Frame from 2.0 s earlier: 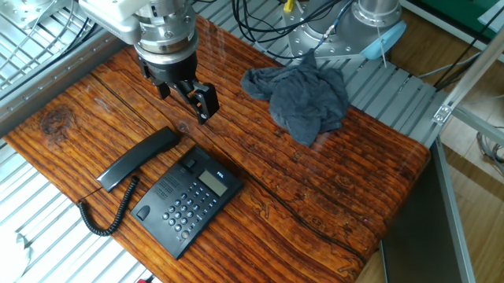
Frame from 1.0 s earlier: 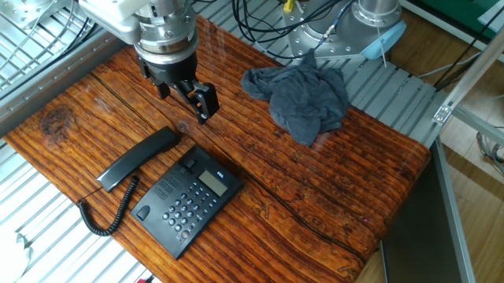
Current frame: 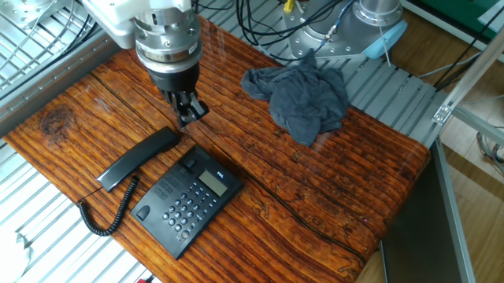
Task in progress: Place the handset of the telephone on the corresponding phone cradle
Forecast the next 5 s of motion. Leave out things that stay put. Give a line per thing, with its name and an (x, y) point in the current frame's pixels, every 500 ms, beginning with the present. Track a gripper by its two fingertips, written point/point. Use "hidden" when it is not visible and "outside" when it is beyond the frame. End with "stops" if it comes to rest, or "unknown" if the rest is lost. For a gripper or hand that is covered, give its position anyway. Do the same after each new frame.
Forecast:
gripper: (184, 119)/(184, 119) (177, 126)/(177, 126) (169, 128)/(168, 128) (166, 118)/(165, 118) (170, 119)/(169, 118) (175, 115)/(175, 115) (158, 114)/(157, 114) (143, 114)/(141, 112) (128, 113)/(123, 110) (130, 116)/(125, 112) (132, 125)/(127, 118)

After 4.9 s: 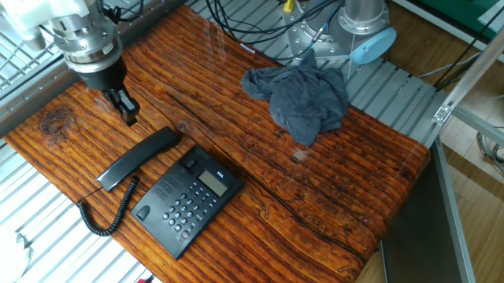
gripper: (133, 123)/(127, 117) (131, 128)/(126, 121) (130, 137)/(124, 124) (134, 139)/(124, 123) (137, 144)/(125, 127) (140, 150)/(127, 134) (142, 154)/(129, 138) (143, 158)/(130, 142) (143, 162)/(130, 147) (142, 165)/(129, 150) (142, 168)/(128, 153)

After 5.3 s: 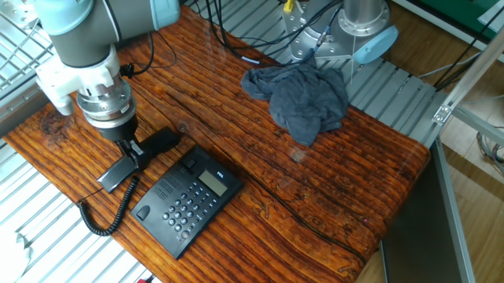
black telephone handset: (138, 158) (137, 158) (136, 156) (137, 156) (139, 155) (143, 153) (146, 153) (150, 157) (154, 161) (159, 167) (163, 170)
gripper: (142, 170)/(129, 155) (143, 165)/(131, 151) (142, 165)/(131, 153) (141, 164)/(133, 154) (144, 162)/(136, 153) (149, 161)/(141, 153) (150, 157)/(141, 150) (153, 161)/(145, 154) (158, 166)/(150, 159) (163, 171)/(155, 164) (167, 173)/(160, 166)

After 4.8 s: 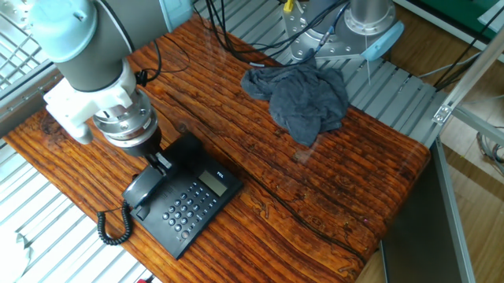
black telephone handset: (161, 169) (165, 172) (169, 175) (169, 178) (169, 179) stops
gripper: (166, 173)/(159, 166) (169, 175)/(162, 168) (173, 179)/(165, 172) (174, 182)/(167, 175) (177, 186)/(163, 173) (178, 190)/(160, 173) (178, 191)/(159, 174) (177, 189)/(158, 172) (174, 184)/(154, 168) (159, 173)/(153, 168) (146, 166)/(146, 165)

